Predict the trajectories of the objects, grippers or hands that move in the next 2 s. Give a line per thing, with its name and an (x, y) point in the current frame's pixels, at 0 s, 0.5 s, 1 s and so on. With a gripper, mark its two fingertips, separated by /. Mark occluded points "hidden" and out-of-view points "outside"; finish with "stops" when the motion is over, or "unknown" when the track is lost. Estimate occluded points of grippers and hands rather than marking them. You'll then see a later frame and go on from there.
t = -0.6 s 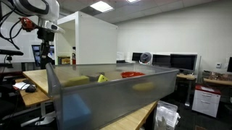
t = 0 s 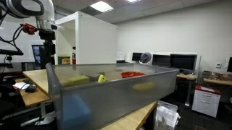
gripper: (52, 60)/(50, 59) (56, 59)/(50, 58) (57, 56)/(49, 54) (52, 49)/(45, 49) (48, 46)/(42, 47)

